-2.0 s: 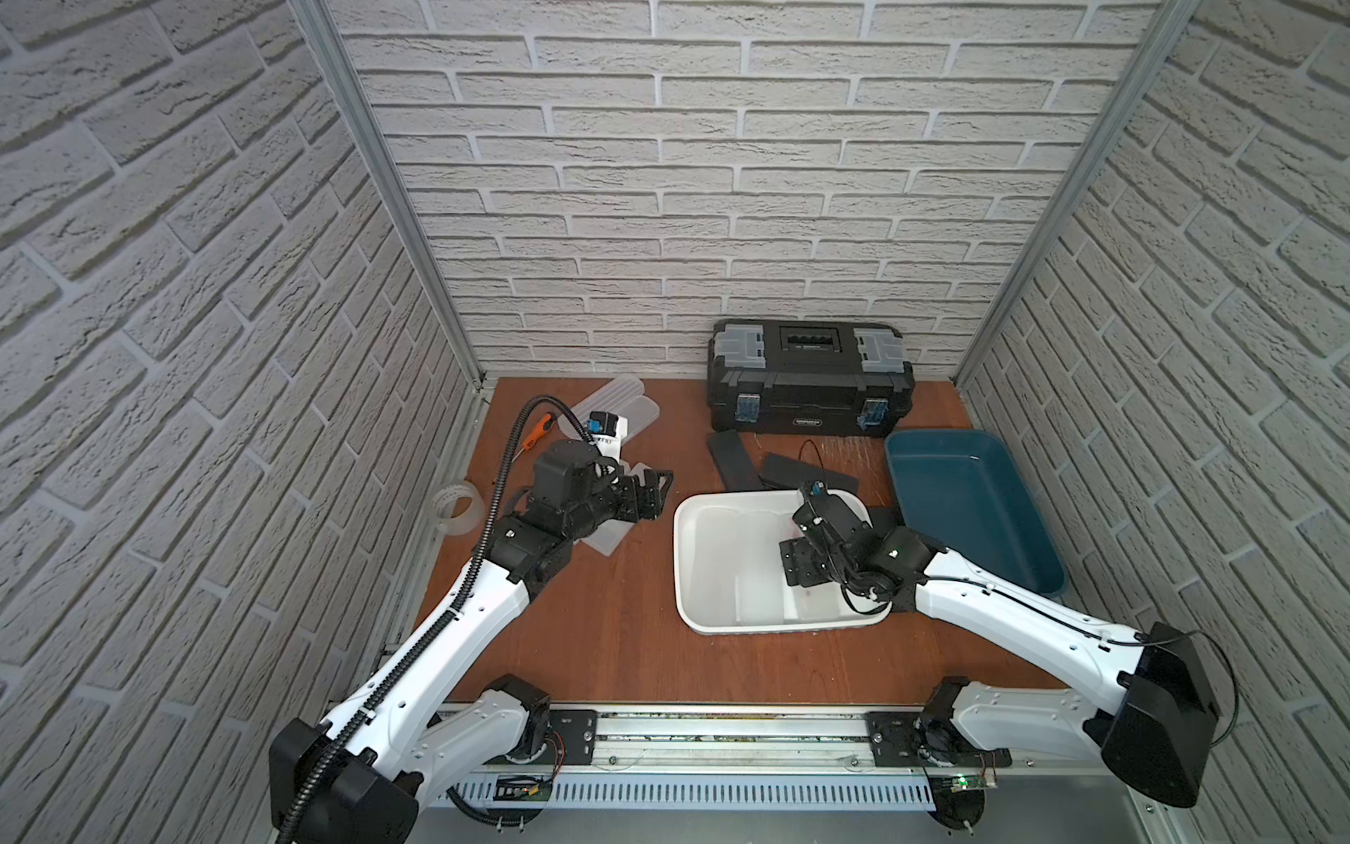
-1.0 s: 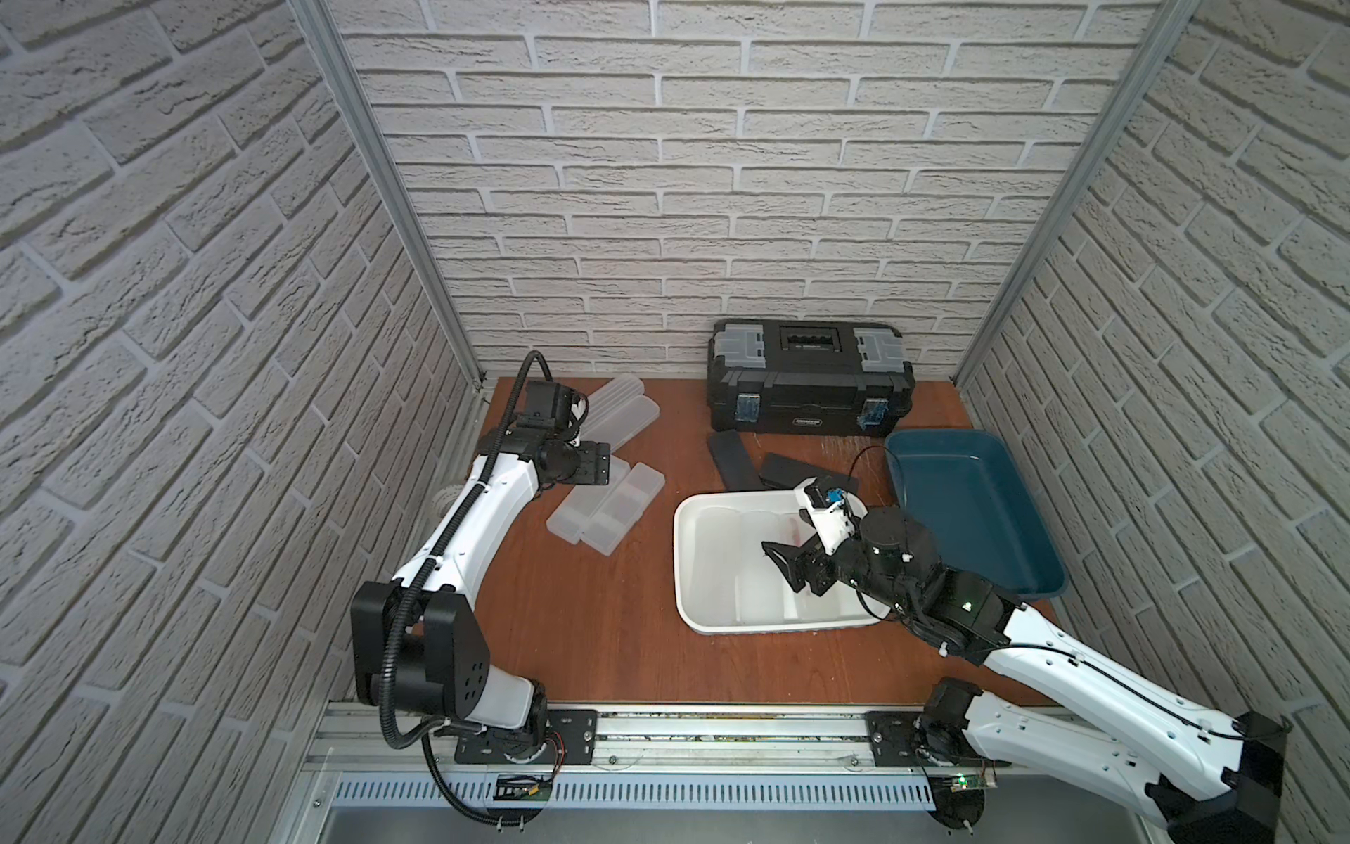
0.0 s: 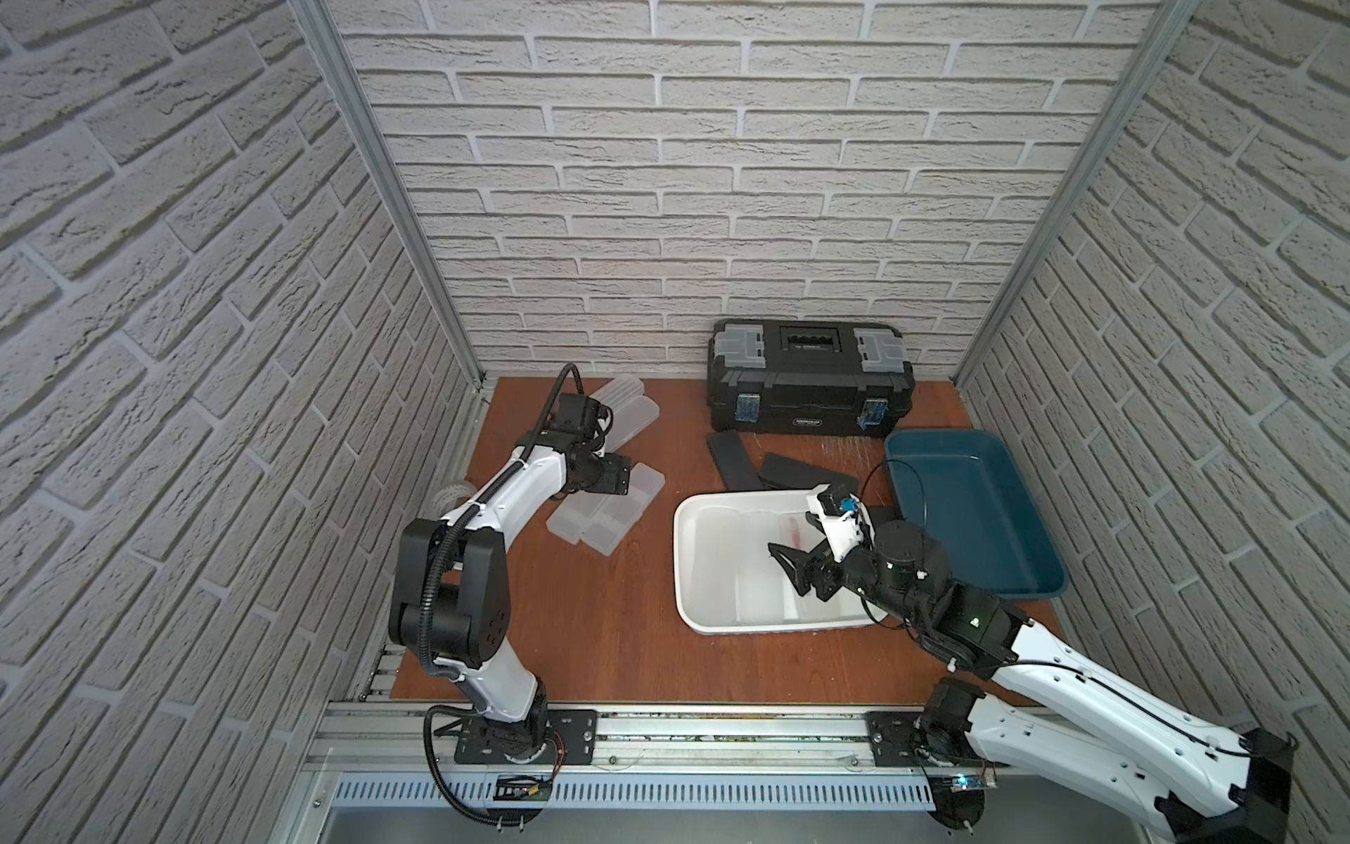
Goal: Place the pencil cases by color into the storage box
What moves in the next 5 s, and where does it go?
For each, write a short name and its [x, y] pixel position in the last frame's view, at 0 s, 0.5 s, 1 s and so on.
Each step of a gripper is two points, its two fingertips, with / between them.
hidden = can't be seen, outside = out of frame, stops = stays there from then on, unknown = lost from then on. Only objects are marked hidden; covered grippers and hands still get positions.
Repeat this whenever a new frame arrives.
translucent white pencil case: [622, 509] [622, 509] [622, 509] [625, 509] [629, 513] [633, 515] [632, 518] [631, 533] [629, 549] stops
robot's left gripper: [585, 480]/[627, 480] [601, 488]/[642, 491] [608, 491]/[647, 495] [617, 496]/[655, 502] [614, 510]/[653, 515] [610, 526]/[650, 531] [611, 539]/[645, 541] [612, 549]/[646, 551] [609, 579]/[644, 576] [608, 556]/[655, 543] [504, 527]/[558, 501]
robot's right gripper: [769, 547]/[804, 518] [768, 549]/[803, 518] [765, 550]/[799, 520] [762, 552]/[795, 521] [761, 553]/[794, 522] [760, 555]/[793, 523] [759, 556]/[792, 524] [759, 556]/[791, 524] [760, 554]/[793, 523] [761, 516]/[804, 499] [640, 522]/[687, 506]

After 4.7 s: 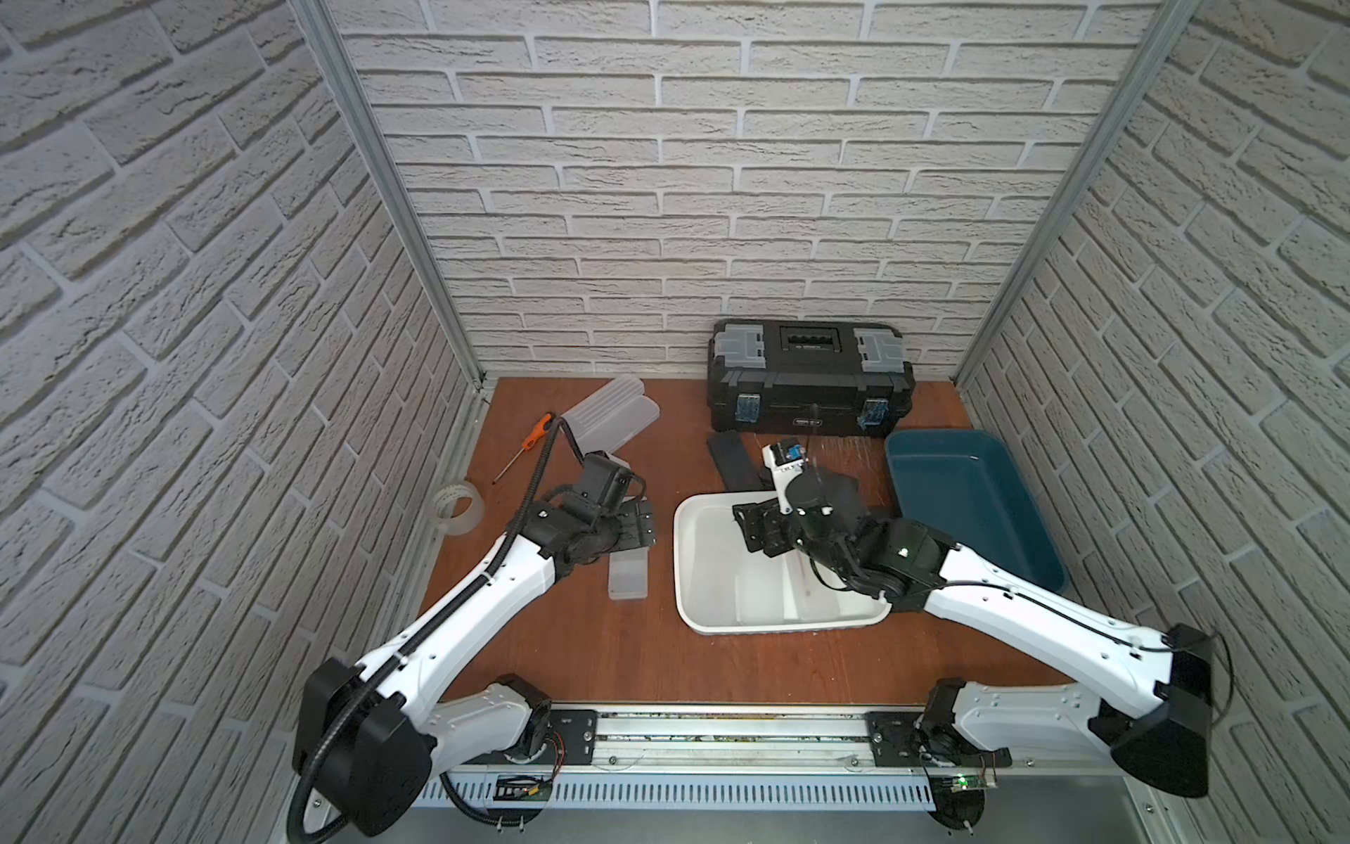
robot's left gripper: [596, 534]/[645, 521] [478, 539]/[531, 507] [452, 513]/[494, 469] [454, 492]/[495, 450] [450, 489]/[494, 449] [454, 488]/[498, 449] [458, 487]/[503, 449] [458, 488]/[504, 450] [455, 485]/[502, 448] [455, 484]/[503, 447] [452, 474]/[501, 437]
robot's right gripper: [734, 510]/[778, 495] [607, 531]/[653, 515] [585, 556]/[630, 543] [597, 550]/[644, 545] [609, 564]/[655, 564] [607, 568]/[650, 569] [603, 568]/[645, 568] [606, 569]/[643, 568] [606, 569]/[643, 568] [602, 571]/[640, 566] [600, 552]/[639, 547]

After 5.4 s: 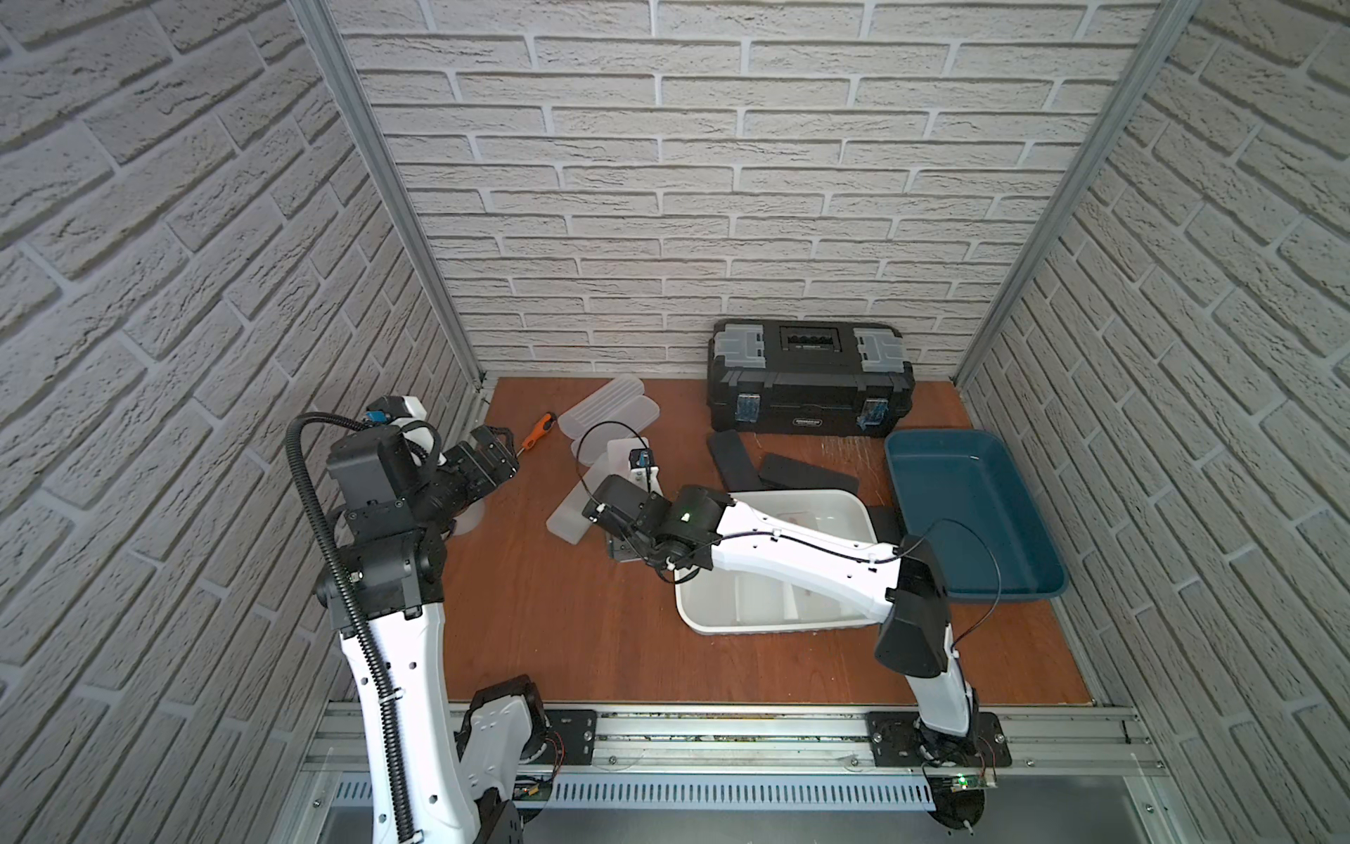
translucent white pencil case: [627, 498] [742, 483] [829, 525] [836, 536] [843, 546] [847, 555] [842, 555] [837, 555] stops
robot's left gripper: [458, 468]/[507, 433] [520, 457]/[573, 436] [592, 461]/[649, 457] [625, 456]/[682, 458] [662, 478]/[711, 498] [680, 486]/[724, 513] [686, 484]/[730, 511] [691, 482]/[734, 509] [693, 479]/[736, 506] [680, 474]/[727, 497] [617, 453]/[671, 469]
robot's right gripper: [618, 524]/[659, 519] [727, 517]/[769, 514] [819, 557]/[863, 553] [843, 575]/[886, 571] [840, 580]/[882, 576] [835, 577]/[876, 573] [836, 582]/[875, 575] [835, 585]/[873, 576] [820, 575]/[861, 570] [815, 563]/[861, 560] [797, 519]/[844, 511]

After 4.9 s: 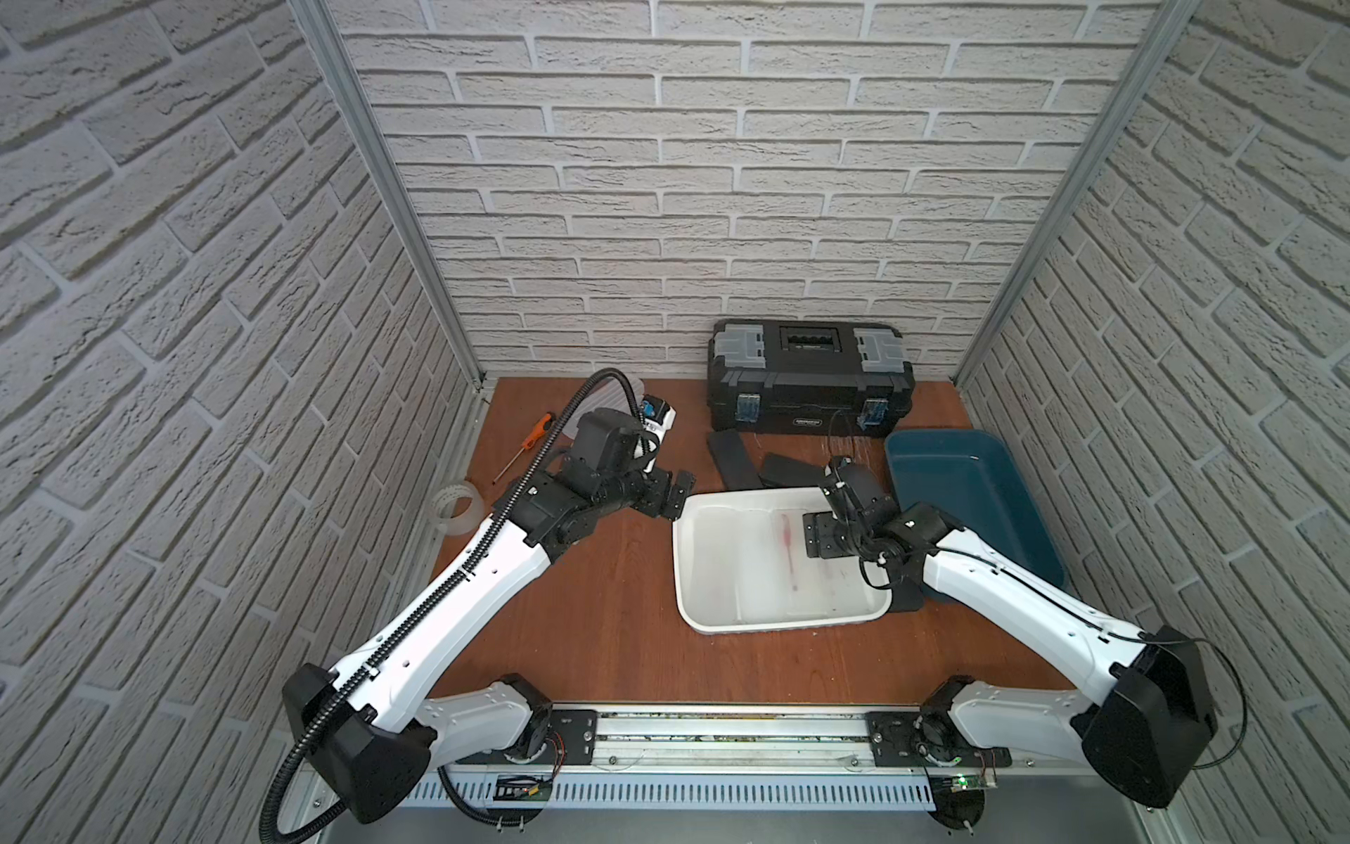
translucent white pencil case: hidden [588, 498] [588, 498] [588, 498] [588, 498] [588, 498] [589, 498] [590, 501] [592, 503] [598, 510] [612, 525]
robot's left gripper: [638, 460]/[690, 478] [559, 459]/[614, 465] [545, 493]/[594, 496] [551, 491]/[596, 497] [561, 480]/[603, 489] [563, 468]/[605, 479] [571, 470]/[610, 487] [576, 476]/[614, 493] [582, 482]/[616, 497] [592, 493]/[625, 501] [594, 521]/[628, 515]
robot's right gripper: [807, 531]/[854, 526] [769, 518]/[810, 504] [770, 512]/[807, 495] [762, 520]/[797, 500] stops

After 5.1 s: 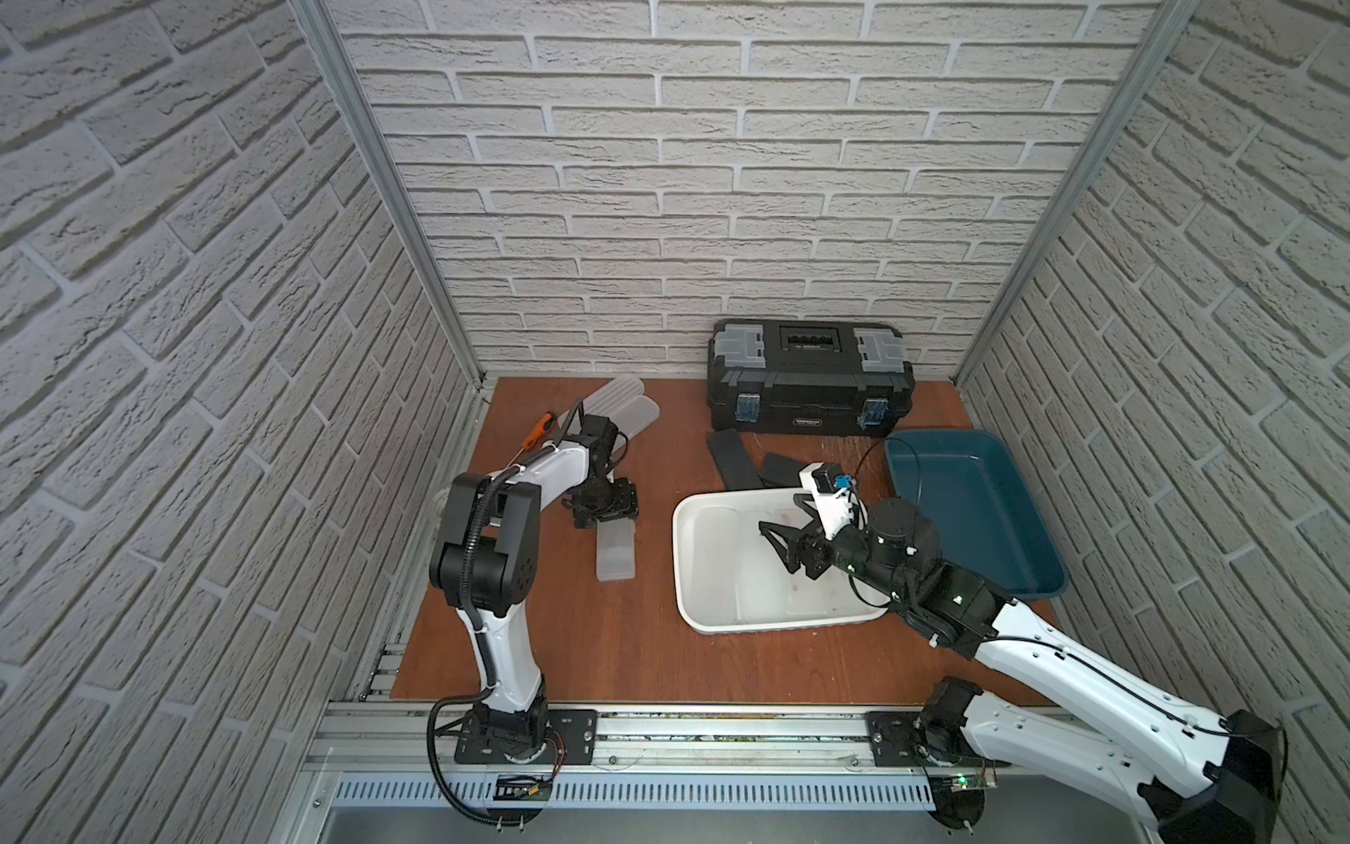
robot's left gripper: [601, 526]/[635, 516] [596, 505]/[641, 496] [548, 490]/[601, 475] [490, 521]/[541, 491] [474, 519]/[517, 481] [478, 512]/[521, 476] [479, 510]/[522, 474] [483, 509]/[526, 474] stops
robot's right gripper: [759, 526]/[792, 500] [755, 531]/[789, 506] [668, 527]/[710, 504] [607, 530]/[651, 515] [590, 547]/[637, 534] [595, 550]/[645, 539] [601, 552]/[651, 546] [609, 555]/[655, 551] stops

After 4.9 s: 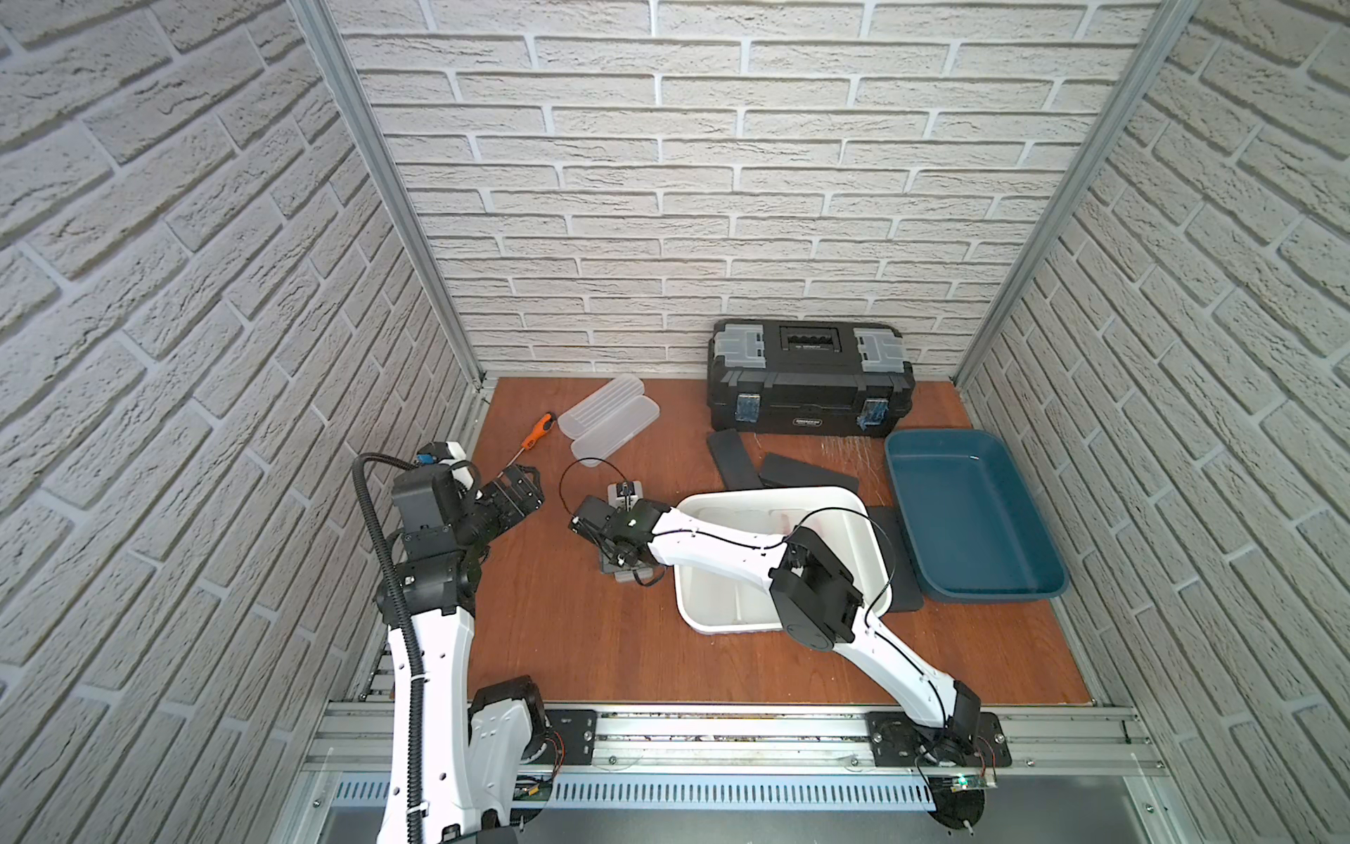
translucent white pencil case: [627, 530] [615, 528] [624, 509] [687, 488] [761, 505] [809, 530] [840, 546] [845, 549] stops
robot's left gripper: [492, 505]/[532, 472] [487, 503]/[529, 470] [488, 483]/[530, 451] [534, 464]/[581, 442] [619, 472]/[671, 474] [671, 482]/[721, 497] [677, 478]/[726, 494] [678, 481]/[726, 504] [678, 481]/[724, 507] [676, 480]/[723, 506] [668, 471]/[717, 495]
robot's right gripper: [614, 554]/[649, 548] [603, 557]/[639, 550] [605, 534]/[643, 527] [679, 509]/[719, 506] [758, 536]/[799, 532] [809, 561]/[851, 558] [822, 572]/[863, 570] stops

